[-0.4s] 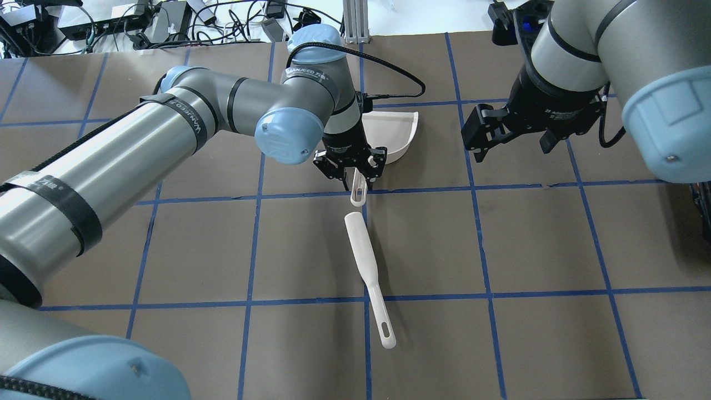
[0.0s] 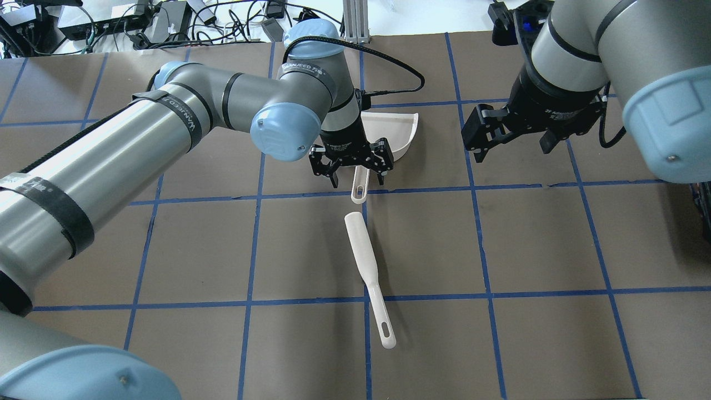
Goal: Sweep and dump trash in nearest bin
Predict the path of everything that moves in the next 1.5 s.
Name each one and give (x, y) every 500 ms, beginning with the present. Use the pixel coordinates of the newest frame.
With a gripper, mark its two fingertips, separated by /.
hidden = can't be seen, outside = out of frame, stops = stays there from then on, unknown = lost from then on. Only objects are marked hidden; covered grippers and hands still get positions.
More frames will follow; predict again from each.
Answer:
robot's left gripper: (342, 186)/(382, 182) (307, 163)/(350, 155) (215, 120)/(263, 111) (143, 114)/(199, 103)

